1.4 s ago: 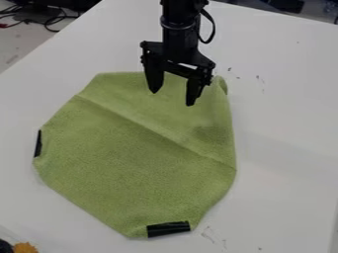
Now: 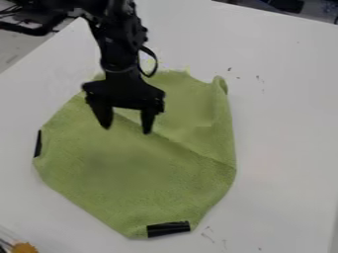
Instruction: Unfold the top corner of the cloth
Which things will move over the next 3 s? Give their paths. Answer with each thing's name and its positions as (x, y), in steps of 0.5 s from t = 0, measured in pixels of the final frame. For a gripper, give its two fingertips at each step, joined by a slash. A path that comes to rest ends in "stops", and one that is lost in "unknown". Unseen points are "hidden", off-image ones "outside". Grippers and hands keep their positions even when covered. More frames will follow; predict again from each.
green cloth: (140, 147) (128, 159) (115, 171) (107, 178) (102, 181) (97, 185) (94, 187)
black robot gripper: (107, 129)/(146, 134) (83, 146)/(122, 150) (59, 163)/(97, 166) (54, 158)/(92, 162) (63, 138)/(100, 144) (71, 117)/(108, 127) (76, 105)/(112, 116)

